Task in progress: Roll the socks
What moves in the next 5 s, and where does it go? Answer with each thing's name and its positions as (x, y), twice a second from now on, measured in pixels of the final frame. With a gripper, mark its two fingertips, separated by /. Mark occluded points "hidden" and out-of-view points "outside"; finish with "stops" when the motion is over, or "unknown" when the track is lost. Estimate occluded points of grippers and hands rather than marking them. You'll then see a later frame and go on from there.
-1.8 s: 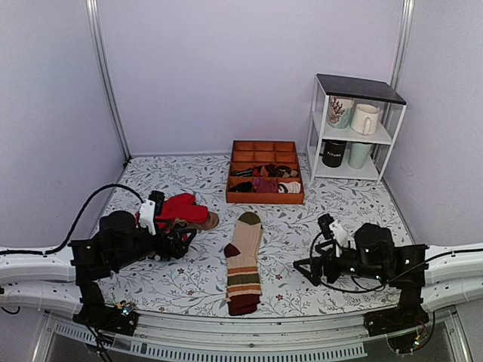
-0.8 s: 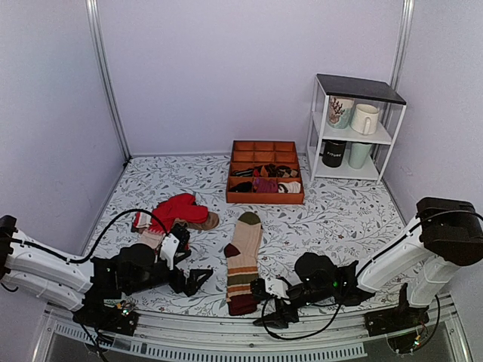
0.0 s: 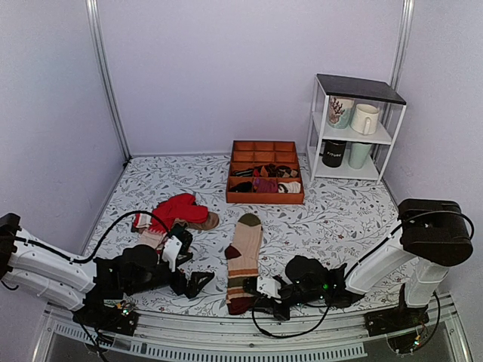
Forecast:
robot's left gripper: (193, 256)/(214, 275) (209, 264)/(222, 288) (225, 272)/(233, 300) (233, 290)/(236, 304) (236, 297)/(236, 298) (237, 301)/(238, 302) (240, 302)/(240, 303) (228, 289)/(236, 307) (229, 297)/(233, 315) (235, 291)/(239, 315) (236, 287)/(240, 309)
robot's right gripper: (248, 309)/(248, 303) (246, 300)/(246, 299) (244, 298)/(244, 297) (244, 298)/(244, 298) (243, 299)/(245, 297) (253, 304)/(254, 291) (247, 305)/(248, 296) (248, 301)/(248, 300) (251, 297)/(251, 296) stops

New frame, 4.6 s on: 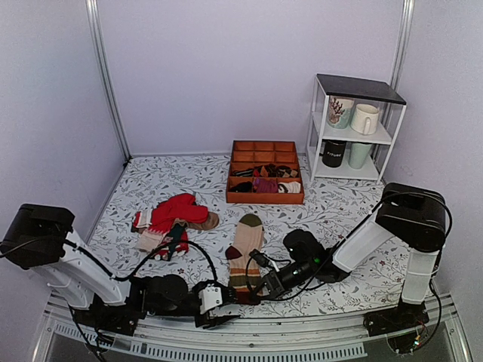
robot's left gripper: (235, 292)/(239, 316) (236, 286)/(241, 308) (238, 294)/(240, 310) (234, 285)/(238, 307) (241, 293)/(242, 303) (241, 298)/(241, 299) stops
robot's right gripper: (251, 297)/(252, 297) (251, 297)/(252, 297) (251, 298)/(252, 298) (251, 298)/(252, 298) (252, 298)/(252, 298) (253, 299)/(254, 298) (253, 301)/(254, 290) (258, 305)/(259, 294) (254, 303)/(254, 291) (255, 298)/(258, 280) (253, 309)/(253, 291)

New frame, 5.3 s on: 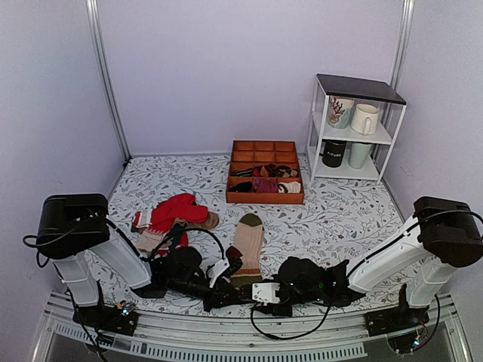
robot's left gripper: (241, 300)/(242, 301) (231, 294)/(234, 303) (225, 280)/(228, 298) (238, 287)/(240, 301) (239, 297)/(240, 303) (240, 298)/(240, 299) (242, 295)/(242, 296) (242, 295)/(242, 296) (241, 295)/(242, 296) (227, 276)/(229, 287) (227, 279)/(232, 298)
robot's right gripper: (252, 308)/(252, 294) (251, 299)/(251, 296) (251, 298)/(252, 297) (251, 301)/(251, 300) (251, 302)/(252, 301) (250, 302)/(252, 298) (264, 308)/(264, 293) (257, 306)/(256, 290) (253, 300)/(253, 295) (250, 295)/(250, 294) (250, 294)/(250, 293)

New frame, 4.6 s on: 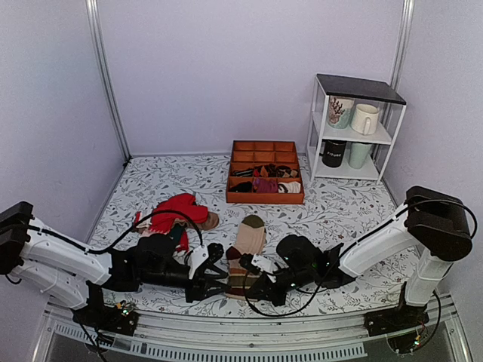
beige striped sock pair: (245, 258) (246, 259) (246, 259) (246, 261) (246, 262) (243, 265) (241, 267) stops
robot's left gripper: (227, 276)/(230, 288) (228, 276)/(233, 297) (234, 284)/(236, 304) (240, 289)/(241, 301) (240, 298)/(240, 299) (236, 305)/(236, 305) (238, 306)/(238, 307) (236, 304)/(237, 307) (224, 279)/(226, 290) (227, 291)/(228, 308) (236, 301)/(236, 305)
robot's right gripper: (250, 295)/(250, 294) (250, 294)/(250, 293) (251, 295)/(251, 295) (251, 297)/(251, 297) (251, 298)/(252, 295) (260, 296)/(260, 278) (253, 313)/(252, 295) (250, 308)/(250, 303) (249, 308)/(249, 305) stops

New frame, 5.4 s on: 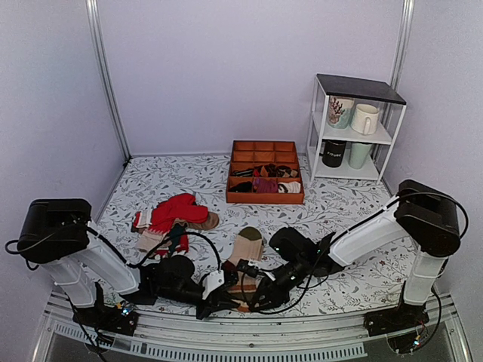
robot's left gripper: (238, 304)/(238, 305) (236, 306)/(236, 307) (234, 307)/(234, 307) (233, 305)/(234, 308) (226, 287)/(228, 297) (227, 293)/(228, 310) (234, 301)/(235, 304) (234, 303)/(234, 304) (234, 303)/(235, 304) (234, 304)/(235, 304) (223, 287)/(226, 304)
robot's right gripper: (251, 308)/(252, 303) (256, 307)/(256, 288) (250, 313)/(250, 294) (247, 312)/(247, 306) (248, 306)/(248, 303) (248, 307)/(248, 304) (249, 308)/(249, 306) (259, 297)/(260, 285) (249, 311)/(248, 289) (246, 304)/(246, 296) (242, 305)/(241, 302)

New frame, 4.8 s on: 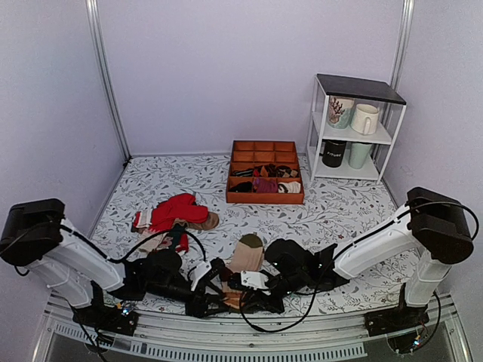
beige striped sock pair: (241, 273) (240, 273) (239, 272) (237, 272) (235, 272) (234, 273) (229, 278) (226, 279) stops
robot's left gripper: (225, 297)/(229, 309) (223, 285)/(225, 306) (232, 292)/(234, 311) (235, 303)/(235, 304) (229, 302)/(230, 303) (227, 302)/(228, 303) (227, 302)/(228, 304) (220, 300)/(222, 312) (224, 305)/(227, 319) (225, 304)/(229, 315) (207, 292)/(214, 309)
robot's right gripper: (242, 307)/(242, 303) (241, 302)/(241, 300) (242, 302)/(242, 301) (244, 303)/(244, 300) (250, 301)/(248, 280) (242, 311)/(240, 289) (237, 304)/(237, 298) (235, 305)/(235, 302) stops

